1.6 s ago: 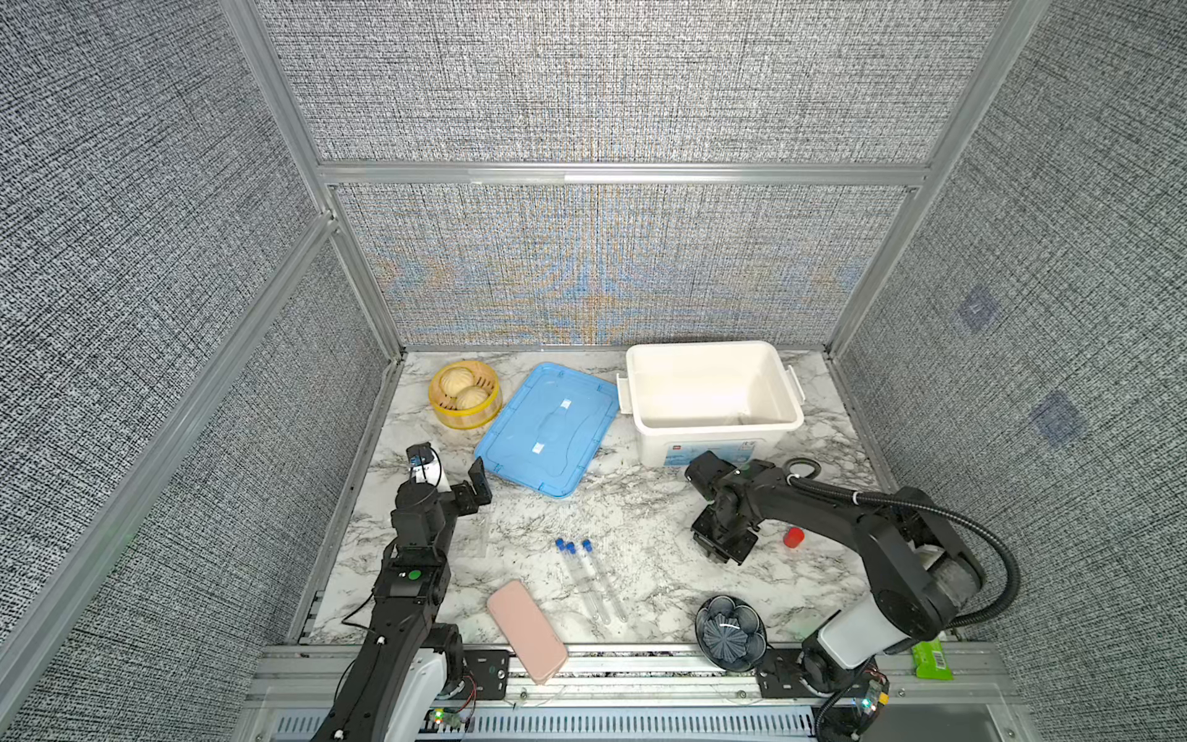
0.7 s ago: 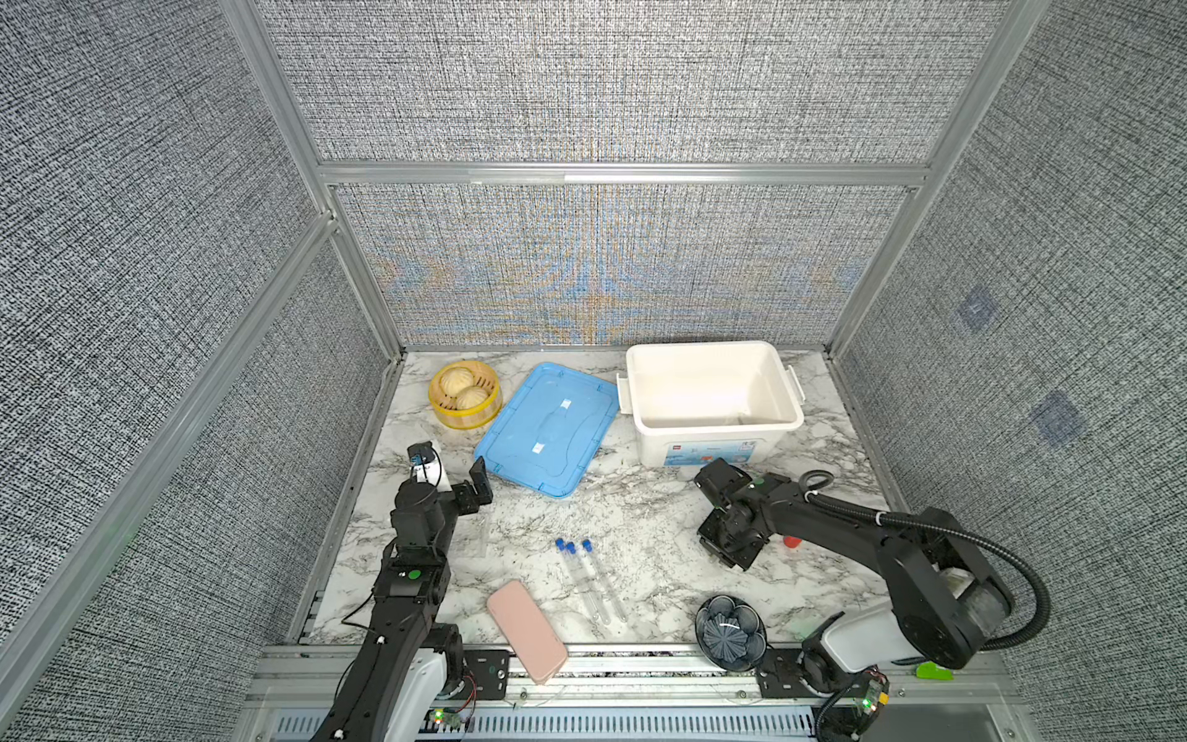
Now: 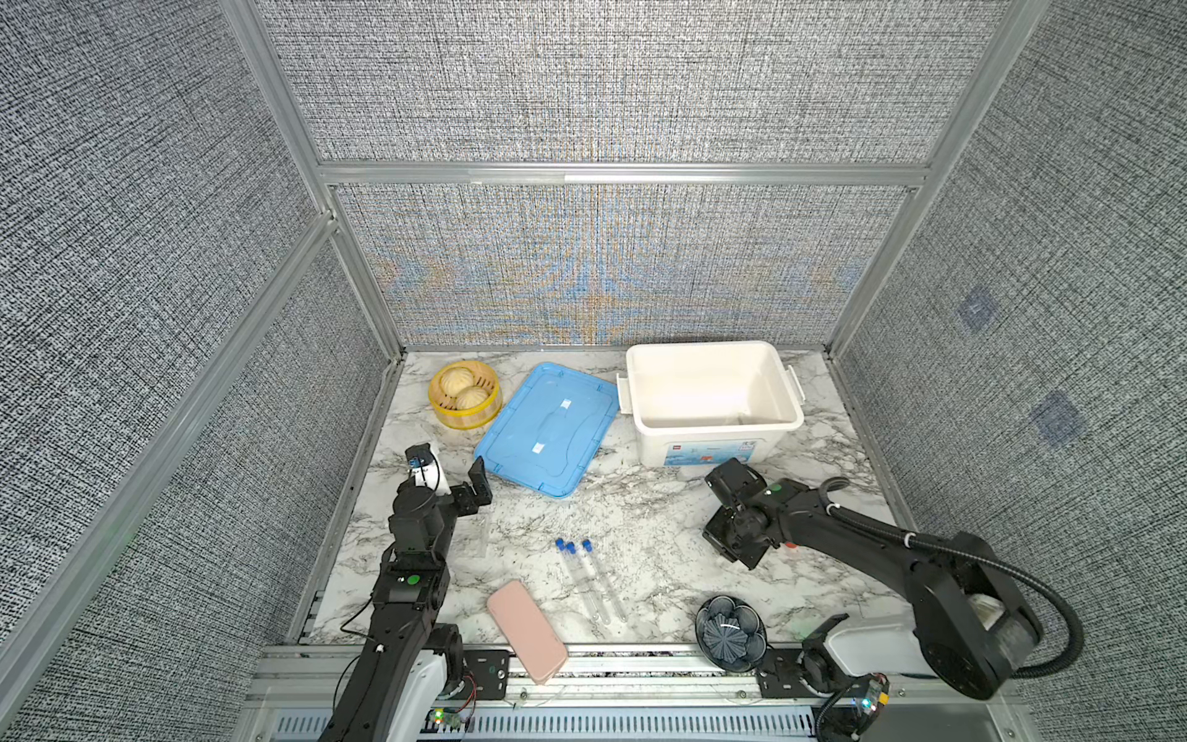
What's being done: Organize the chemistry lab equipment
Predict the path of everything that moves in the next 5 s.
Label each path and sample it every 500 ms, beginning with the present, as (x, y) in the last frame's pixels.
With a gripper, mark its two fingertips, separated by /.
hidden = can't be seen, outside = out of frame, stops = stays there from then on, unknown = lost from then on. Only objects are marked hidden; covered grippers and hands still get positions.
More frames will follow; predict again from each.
clear plastic pipette: (731, 558) (720, 476) (709, 393) hidden hidden hidden hidden hidden hidden hidden hidden
robot's right gripper: (718, 549)/(720, 551) (737, 496)/(738, 496) (718, 395)/(718, 395) (726, 390)/(727, 389) (736, 404)/(736, 403) (727, 410)/(727, 409) (717, 411)/(718, 411) (711, 412)/(714, 406) (713, 391)/(720, 379) (692, 367)/(702, 353) (607, 452)/(611, 432)

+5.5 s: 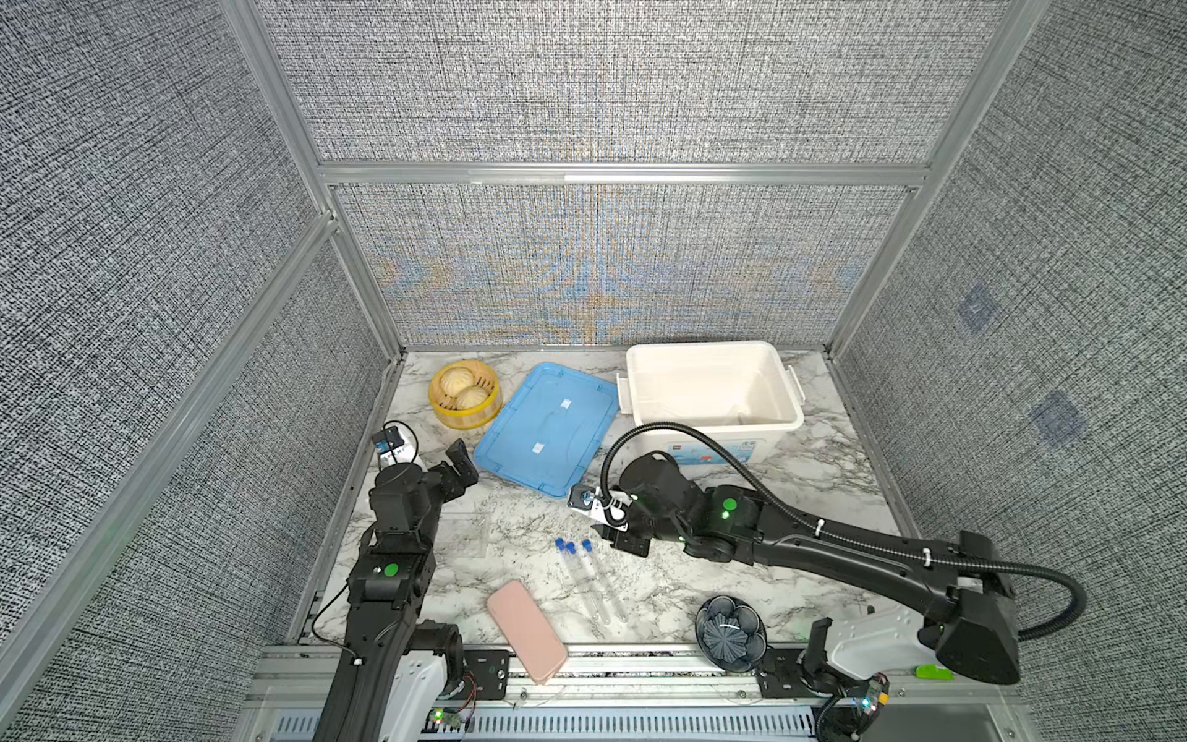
clear test tube rack: (482, 551) (482, 551) (482, 551) (482, 549) (481, 546) (479, 545) (488, 541) (502, 535) (516, 529) stops
robot's left gripper: (412, 463)/(460, 442) (407, 504)/(448, 467) (381, 525)/(427, 486) (383, 534)/(423, 492) (387, 536)/(421, 492) (391, 540)/(425, 495) (397, 538)/(429, 493) (412, 538)/(443, 494) (433, 541)/(460, 498) (454, 543)/(476, 501) (468, 539)/(487, 498)
robot's right gripper: (593, 525)/(598, 503) (568, 549)/(576, 526) (505, 598)/(505, 544) (479, 559)/(486, 510) (479, 556)/(488, 510) (476, 558)/(483, 520) (488, 548)/(493, 516) (525, 546)/(527, 515) (537, 552)/(539, 514) (540, 533)/(550, 484) (575, 489)/(603, 465)

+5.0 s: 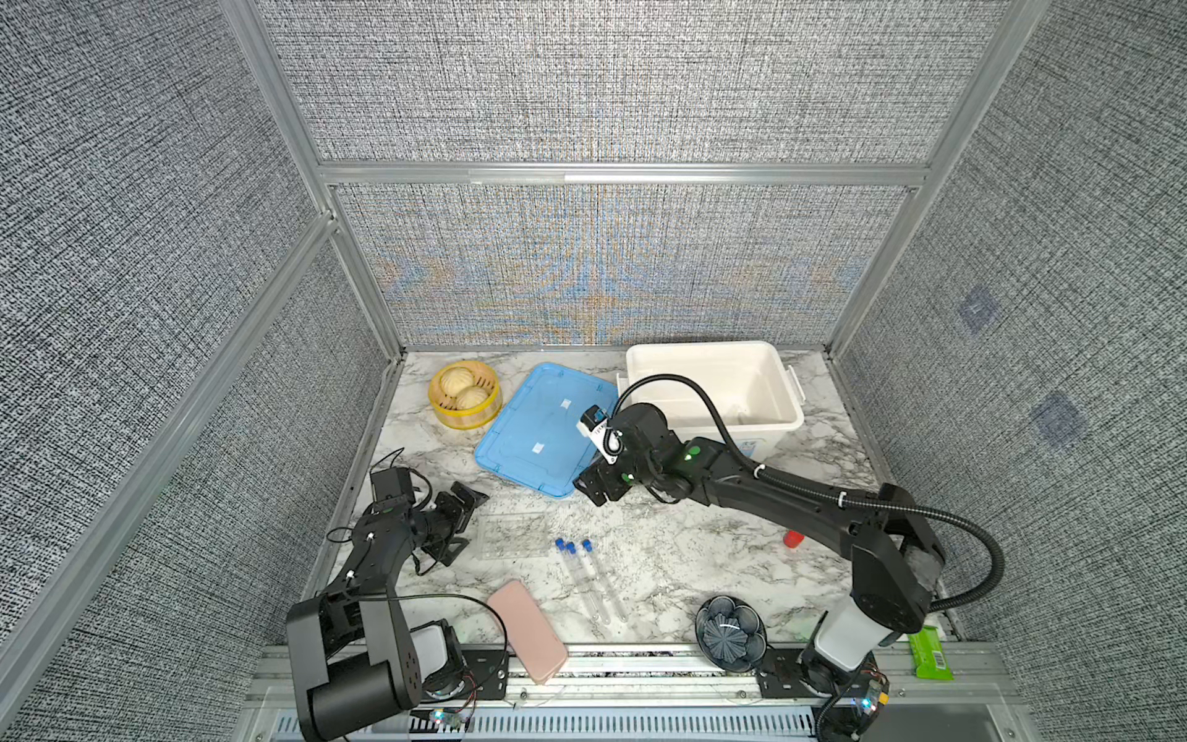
blue-capped test tube: (605, 579) (605, 579) (605, 579) (605, 579) (605, 579) (605, 579) (606, 577) (608, 572) (610, 565) (606, 558) (593, 537)
robot's left gripper: (468, 540)/(487, 498) (481, 539)/(499, 498) (490, 543)/(509, 503) (496, 542)/(515, 503) (492, 539)/(513, 500) (489, 536)/(512, 498) (491, 533)/(514, 496) stops
robot's right gripper: (574, 484)/(604, 459) (586, 546)/(606, 529) (587, 550)/(605, 538) (584, 547)/(598, 539) (590, 548)/(603, 540) (595, 542)/(603, 538) (598, 542)/(607, 538) (598, 540)/(607, 537) (600, 527)/(607, 525) (595, 519)/(601, 518) (588, 499)/(594, 497)

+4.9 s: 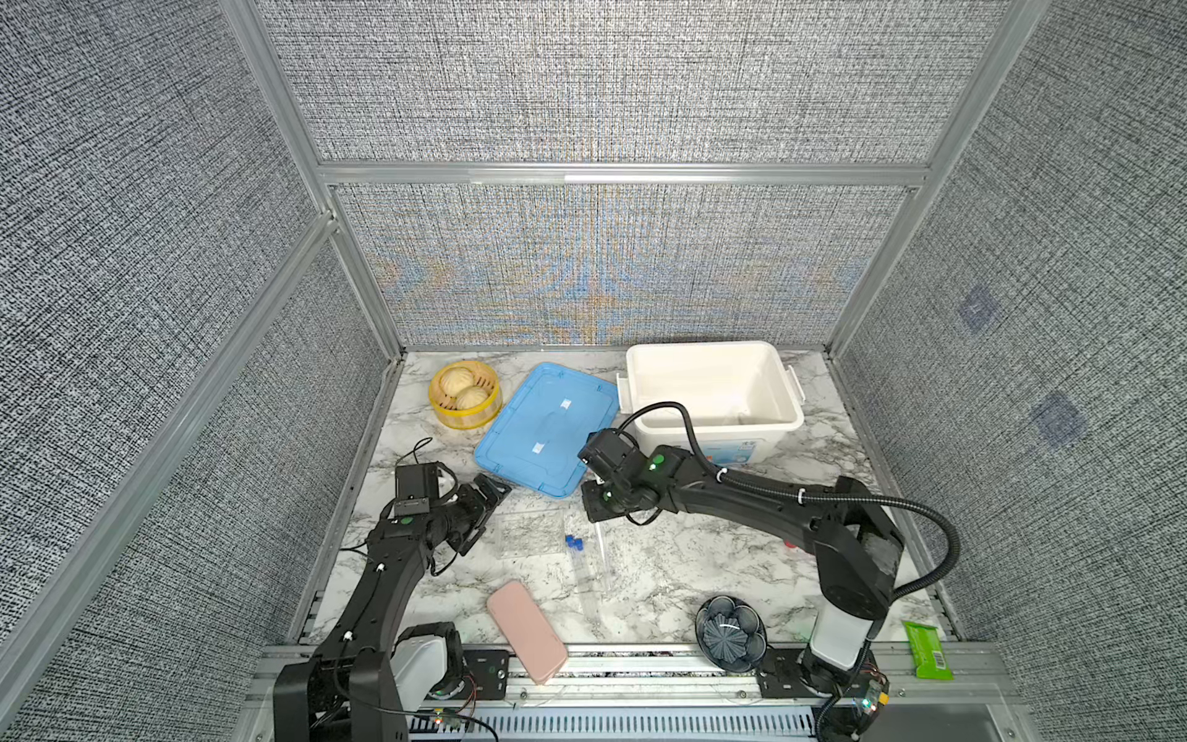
blue-capped test tube: (599, 542) (577, 525) (551, 513) (523, 505) (507, 506) stops
robot's left gripper: (485, 526)/(509, 489) (476, 516)/(502, 479) (463, 520)/(493, 485) (438, 528)/(473, 490) (387, 554)/(427, 509) (402, 553)/(441, 510) (407, 548)/(445, 505) (412, 548)/(449, 506) (429, 554)/(462, 512) stops
robot's right gripper: (590, 505)/(595, 504) (559, 481)/(562, 480) (528, 455)/(530, 454) (503, 462)/(505, 460) (485, 471)/(487, 469) (487, 473)/(489, 471) (490, 477)/(492, 475) (492, 485)/(495, 482) (485, 495)/(498, 481) (505, 473)/(525, 457) (578, 510)/(599, 496)

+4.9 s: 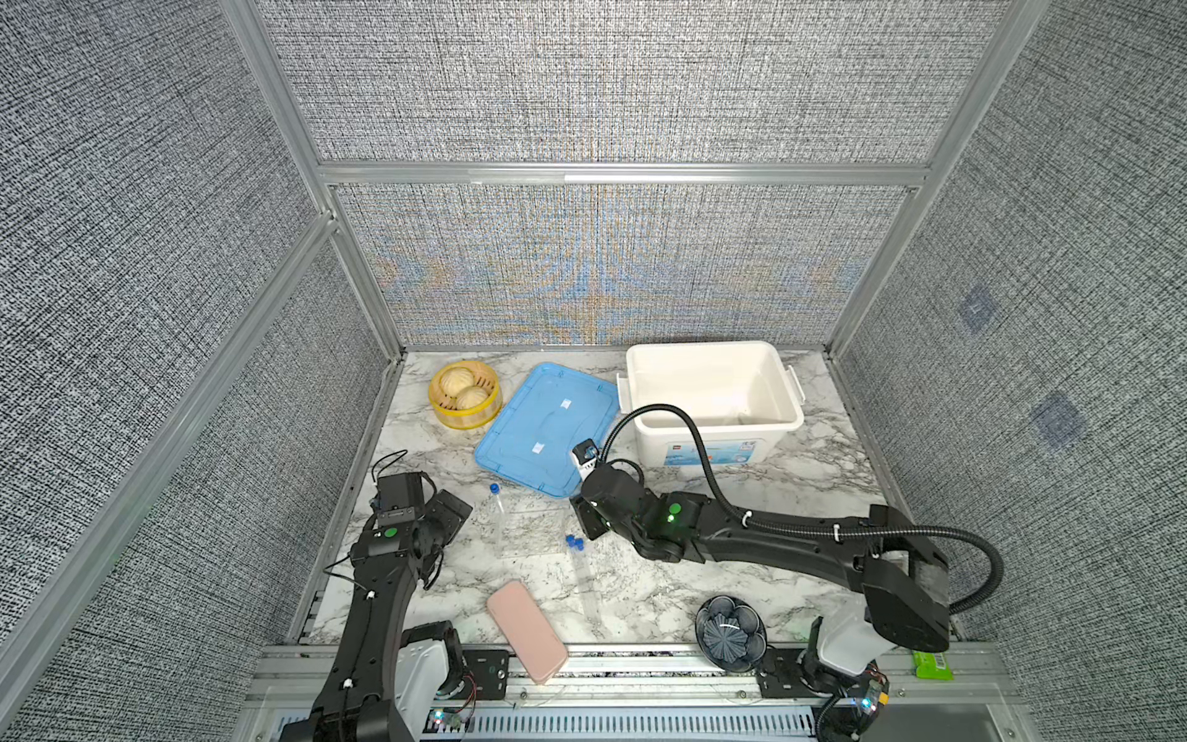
blue-capped test tube: (588, 582) (588, 582) (588, 582) (592, 582) (597, 582) (601, 582) (605, 582) (606, 581) (610, 579) stops
robot's right gripper: (572, 498)/(594, 485) (583, 555)/(601, 540) (577, 554)/(593, 542) (580, 547)/(597, 536) (586, 548)/(600, 539) (592, 547)/(603, 541) (591, 546)/(605, 541) (595, 546)/(605, 543) (597, 538)/(604, 536) (596, 542)/(613, 536) (602, 546)/(610, 543)

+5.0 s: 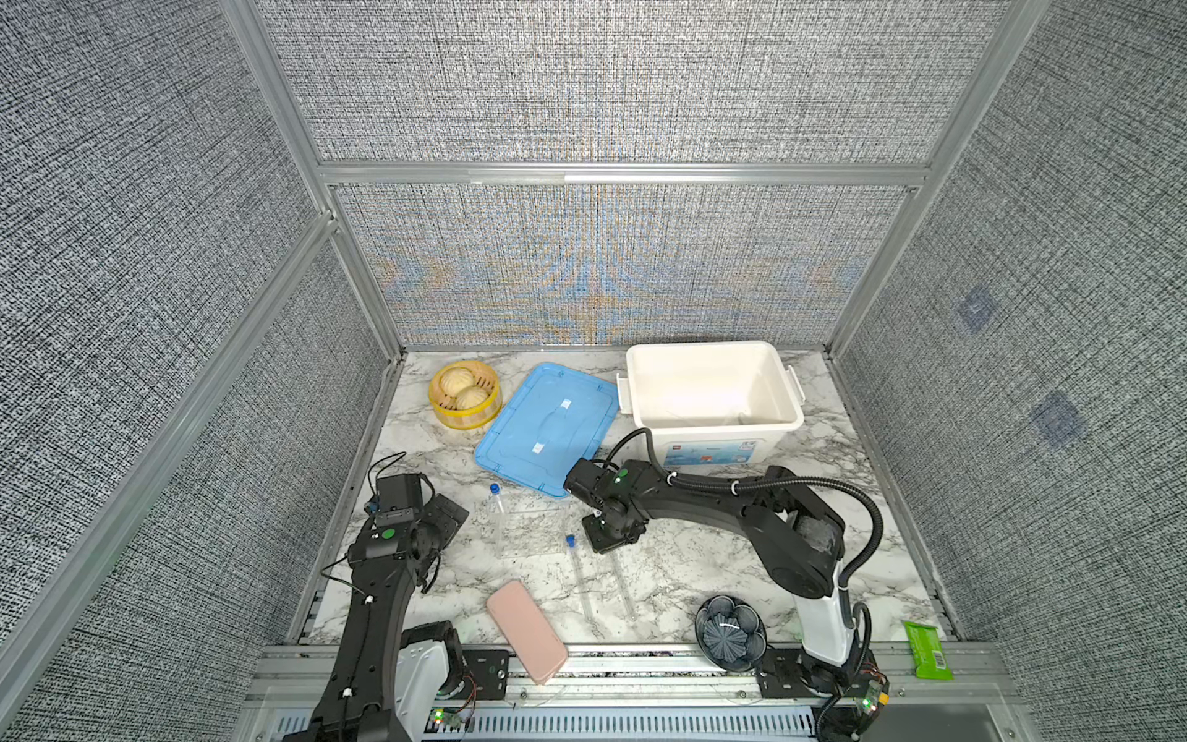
blue-capped test tube: (616, 579) (602, 556) (588, 532) (530, 505) (521, 490) (522, 495) (523, 504) (523, 514) stops
robot's right gripper: (602, 546)/(610, 543) (600, 542)/(605, 540) (573, 502)/(578, 500) (515, 480)/(517, 477) (507, 465)/(509, 462) (511, 466)/(513, 464) (513, 482)/(515, 480) (516, 492)/(518, 490) (512, 499)/(516, 493) (508, 503)/(515, 492) (515, 492)/(526, 476)

